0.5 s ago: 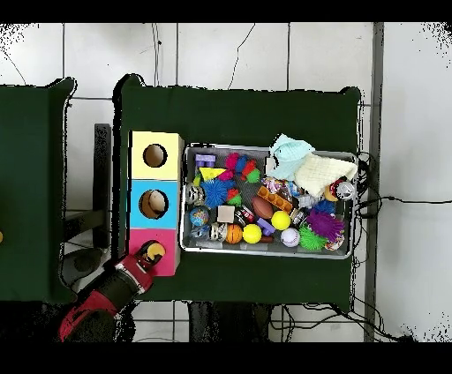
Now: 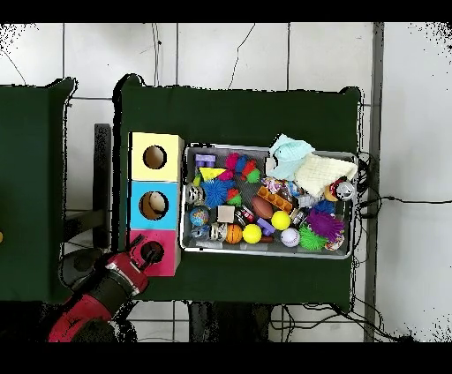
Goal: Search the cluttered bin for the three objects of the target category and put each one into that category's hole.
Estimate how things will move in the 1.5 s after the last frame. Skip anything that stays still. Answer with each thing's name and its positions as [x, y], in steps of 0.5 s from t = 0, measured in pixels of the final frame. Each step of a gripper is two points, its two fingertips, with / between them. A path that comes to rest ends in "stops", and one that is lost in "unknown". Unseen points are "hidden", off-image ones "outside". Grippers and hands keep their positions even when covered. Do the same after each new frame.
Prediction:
gripper: [148, 238]/[158, 249] [149, 235]/[159, 247] [152, 234]/[162, 245] [157, 224]/[169, 235]

